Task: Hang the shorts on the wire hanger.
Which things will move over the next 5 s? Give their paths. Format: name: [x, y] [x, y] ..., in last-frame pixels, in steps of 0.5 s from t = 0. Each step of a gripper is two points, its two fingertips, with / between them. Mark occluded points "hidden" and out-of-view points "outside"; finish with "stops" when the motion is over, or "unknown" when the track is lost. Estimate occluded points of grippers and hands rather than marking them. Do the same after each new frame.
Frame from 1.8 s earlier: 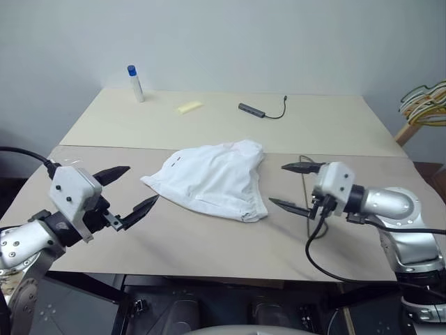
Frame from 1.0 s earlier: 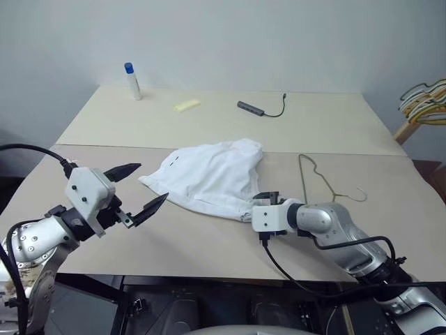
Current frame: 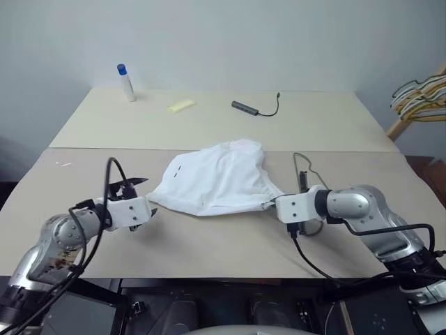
white shorts: [217, 180] [218, 179] [218, 161] [218, 134] [217, 61] [215, 109] [210, 176] [204, 204] [210, 214] [210, 219] [206, 223]
olive green wire hanger: [314, 191] [310, 190] [308, 188] [306, 187] [313, 188] [306, 187] [298, 187] [300, 188] [308, 188] stops
left gripper: [148, 179]/[157, 209] [163, 189]/[166, 200] [168, 149]/[169, 153] [169, 84]/[170, 87] outside [177, 163]/[177, 165] [171, 208]/[171, 212] [152, 259]/[151, 264] [136, 229]/[138, 256] [154, 193]/[157, 222] [178, 158]/[184, 185]
right gripper: [268, 201]/[268, 204] [269, 200]/[269, 203] [267, 152]/[267, 156] [265, 81]/[264, 85] [294, 9]/[295, 13] [286, 100]/[286, 103] [272, 193]/[273, 197] [270, 232]/[274, 236] [289, 225]/[292, 255] [299, 222]/[299, 243] [307, 221]/[302, 224]

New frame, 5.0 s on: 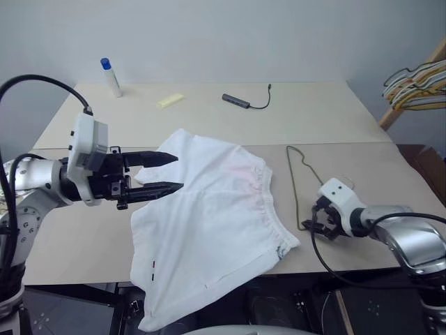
white shorts: [206, 223] [202, 224] [198, 225] [183, 229] [181, 229] [179, 230] [179, 229] [184, 228] [188, 227] [190, 226] [192, 225]
olive green wire hanger: [309, 186] [306, 162] [296, 128] [259, 135] [252, 134] [245, 133] [238, 145] [237, 156] [239, 158] [249, 159] [263, 159]
left gripper: [178, 158]/[184, 185] [192, 141]/[199, 165] [201, 110]/[213, 131] [201, 115]/[215, 142] [204, 136]/[213, 153] [207, 156]/[210, 163] [201, 170]/[202, 173] [196, 175]/[197, 179] [197, 177]/[198, 180] [191, 165]/[195, 178] [179, 145]/[188, 172]
right gripper: [307, 221]/[302, 224] [317, 200]/[314, 202] [328, 168]/[325, 171] [298, 136]/[298, 140] [294, 135]/[292, 142] [289, 133]/[287, 144] [292, 136]/[284, 158] [288, 145]/[281, 176] [277, 157]/[274, 181] [280, 172]/[278, 185] [293, 189]/[291, 193]

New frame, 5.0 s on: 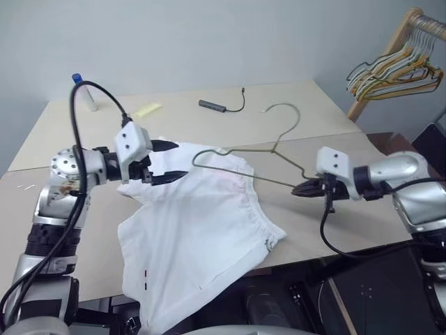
white shorts: [192, 225] [195, 224] [197, 224] [201, 223] [204, 222] [209, 216] [210, 209] [199, 218] [193, 222] stops
olive green wire hanger: [263, 159] [289, 175] [302, 195] [290, 188] [279, 181] [278, 160] [266, 143] [238, 157] [226, 161] [222, 158] [215, 150]
left gripper: [179, 145]/[188, 172] [175, 156]/[187, 188] [178, 169]/[189, 202] [176, 164]/[189, 198] [176, 160]/[190, 193] [176, 157]/[189, 190] [175, 145]/[185, 178] [183, 150]/[183, 183] [183, 160]/[184, 184] [181, 173]/[182, 182] [176, 177]/[178, 180]
right gripper: [293, 189]/[291, 193] [310, 217]/[308, 221] [318, 245]/[316, 248] [310, 234]/[308, 237] [302, 224]/[301, 227] [300, 204]/[299, 206] [289, 184]/[289, 187] [272, 187]/[272, 189] [272, 181]/[269, 188] [288, 165]/[281, 181] [282, 169]/[269, 185]

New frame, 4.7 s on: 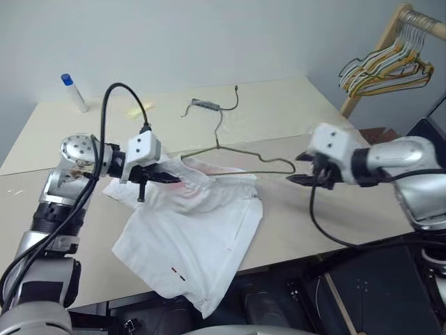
white shorts: [191, 223] [190, 222] [190, 222] [191, 223] [203, 222] [207, 222] [211, 222] [212, 222] [213, 223] [218, 215] [221, 212]
olive green wire hanger: [221, 156] [211, 145] [208, 143] [204, 154] [196, 167] [199, 165] [202, 164] [202, 171] [199, 180] [206, 173] [209, 169]
left gripper: [180, 179]/[181, 181] [174, 177]/[175, 179] [173, 178]/[174, 181] [170, 186]/[171, 188] [164, 194]/[165, 196] [167, 194]/[168, 196] [170, 193]/[171, 195] [168, 196]/[169, 199] [164, 200]/[165, 202] [172, 193]/[173, 195] [175, 188]/[176, 190]
right gripper: [295, 159]/[286, 178] [273, 175]/[258, 190] [232, 193]/[232, 195] [247, 184]/[247, 187] [265, 182]/[265, 185] [269, 183]/[269, 186] [272, 184]/[272, 186] [272, 182]/[272, 185] [271, 180]/[271, 183] [261, 175]/[252, 190] [260, 166]/[250, 193]

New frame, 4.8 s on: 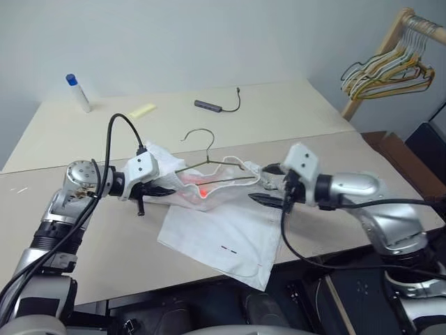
white shorts: [220, 212] [221, 211] [222, 211] [227, 215] [255, 210] [301, 195] [334, 193] [367, 191] [387, 191] stops
olive green wire hanger: [208, 170] [210, 166] [212, 165] [222, 166] [277, 158] [358, 144] hidden hidden hidden hidden hidden
left gripper: [175, 190]/[176, 192] [175, 185]/[176, 187] [176, 184]/[177, 186] [175, 172]/[180, 186] [185, 128]/[198, 151] [203, 78]/[224, 101] [205, 78]/[226, 102] [208, 77]/[227, 103] [210, 77]/[229, 105] [210, 83]/[228, 114] [206, 103]/[224, 136]
right gripper: [261, 169]/[248, 195] [258, 161]/[253, 189] [255, 171]/[254, 187] [262, 189]/[262, 194] [296, 196]/[296, 200] [344, 195]/[344, 198] [374, 184]/[374, 188] [404, 174]/[404, 178] [424, 161]/[428, 169] [428, 151]/[438, 165] outside

